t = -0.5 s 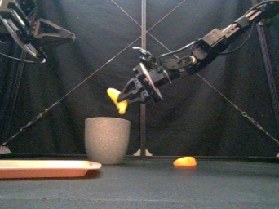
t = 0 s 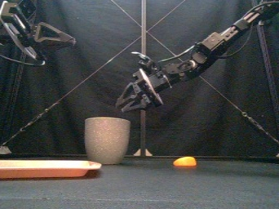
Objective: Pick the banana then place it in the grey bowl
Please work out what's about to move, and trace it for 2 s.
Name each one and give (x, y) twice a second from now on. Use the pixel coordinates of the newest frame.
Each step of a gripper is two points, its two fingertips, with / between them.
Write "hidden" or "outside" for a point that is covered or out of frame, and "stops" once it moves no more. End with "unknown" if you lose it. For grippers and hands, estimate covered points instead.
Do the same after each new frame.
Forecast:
right gripper: (116, 106)/(123, 111) (147, 72)/(150, 80) (171, 49)/(170, 60) (173, 52)/(171, 62) (174, 54)/(172, 64)

